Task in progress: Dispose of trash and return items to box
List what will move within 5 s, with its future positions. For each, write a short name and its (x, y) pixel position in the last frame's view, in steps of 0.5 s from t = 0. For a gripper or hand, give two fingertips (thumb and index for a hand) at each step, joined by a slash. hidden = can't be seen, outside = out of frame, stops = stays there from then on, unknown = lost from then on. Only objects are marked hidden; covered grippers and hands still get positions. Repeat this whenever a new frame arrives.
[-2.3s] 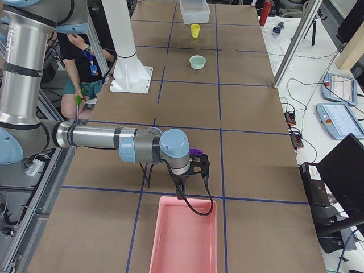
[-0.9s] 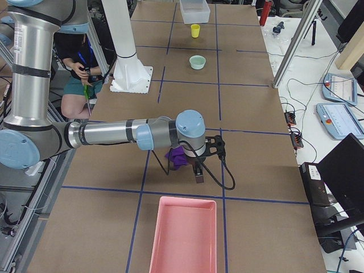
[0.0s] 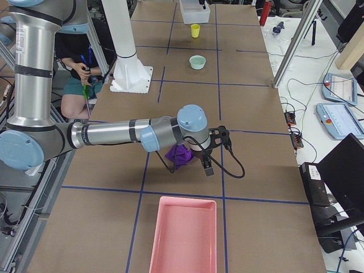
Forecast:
yellow cup: (195, 31) (195, 31) (195, 31) (196, 30) (196, 26) (196, 14) (195, 6) (192, 6) (190, 7) (189, 9) (189, 11)
robot's left gripper: (211, 7)/(205, 11) (203, 20)/(201, 23) (200, 25)/(199, 27) (198, 28)/(197, 29) (197, 25)/(197, 25) (199, 11)/(198, 11) (197, 4)/(196, 4) (194, 5)/(193, 5) (193, 7)/(192, 7) (191, 11)/(190, 11) (193, 11)/(189, 13)

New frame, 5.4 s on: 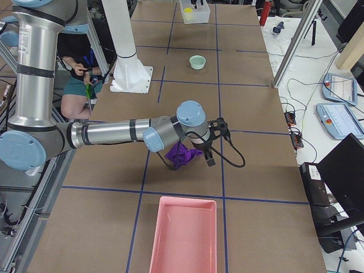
purple cloth: (182, 155) (182, 155) (182, 155) (184, 156) (186, 156) (187, 184) (187, 214) (187, 237) stops
hand on the left: (86, 69)/(84, 74) (86, 68)/(84, 73) (86, 68)/(85, 73) (86, 68)/(84, 73) (86, 68)/(84, 73) (87, 68)/(85, 73) (88, 68)/(86, 73) (88, 68)/(87, 73) (89, 68)/(87, 73) (89, 69)/(87, 74) (82, 62)/(79, 64)
robot's left gripper: (202, 8)/(196, 12) (209, 5)/(202, 9) (211, 5)/(204, 9) (211, 5)/(205, 9) (212, 5)/(205, 8) (212, 3)/(206, 7) (212, 2)/(206, 7) (213, 1)/(207, 5) (211, 7)/(209, 11) (204, 27)/(204, 31) (199, 50)/(201, 53)
robot's right gripper: (205, 145)/(212, 162) (200, 132)/(205, 147) (186, 144)/(190, 155) (185, 152)/(186, 154) (190, 149)/(190, 150) (200, 156)/(200, 157) (203, 200)/(204, 201) (192, 202)/(199, 218) (204, 168)/(210, 189) (204, 164)/(211, 184) (204, 165)/(211, 185)

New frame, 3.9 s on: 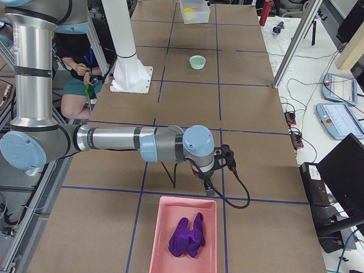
pale green bowl: (197, 62) (197, 62) (198, 62) (198, 62) (200, 58) (205, 37) (209, 16) (205, 1) (201, 4) (196, 8) (192, 11)
green-handled reacher stick: (89, 99) (89, 99) (89, 99) (89, 99) (89, 100) (88, 102) (86, 104) (72, 98) (72, 103) (72, 109) (72, 112)
hand on the left: (89, 68)/(87, 73) (89, 69)/(87, 74) (84, 64)/(81, 67) (71, 49)/(68, 49) (64, 43)/(60, 41) (74, 69)/(71, 71) (83, 95)/(82, 100) (86, 100)/(86, 106) (85, 101)/(84, 106) (83, 101)/(82, 107) (82, 102)/(80, 107)
hand on the right: (87, 80)/(92, 85) (87, 80)/(92, 85) (87, 80)/(92, 85) (87, 80)/(92, 86) (87, 81)/(91, 86) (84, 83)/(89, 87) (82, 86)/(87, 89) (88, 98)/(91, 104) stops
robot's left gripper: (212, 5)/(209, 9) (205, 24)/(205, 27) (199, 47)/(202, 50) (197, 57)/(199, 59) (197, 58)/(197, 58) (202, 43)/(202, 43) (212, 12)/(211, 12) outside outside outside/(195, 2) outside
robot's right gripper: (203, 171)/(209, 192) (204, 164)/(211, 184) stops

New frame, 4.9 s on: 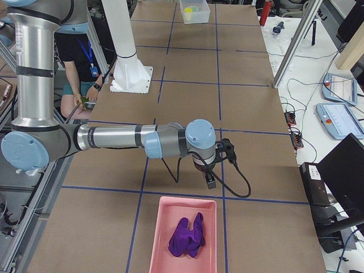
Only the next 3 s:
green-handled reacher stick: (73, 113) (71, 111) (70, 110) (67, 109) (65, 108) (65, 109) (68, 112)
robot's right gripper: (204, 164)/(211, 184) (204, 164)/(211, 184) (206, 161)/(211, 181) (196, 168)/(200, 188) (185, 174)/(188, 195) (183, 176)/(186, 196) (181, 178)/(184, 198)

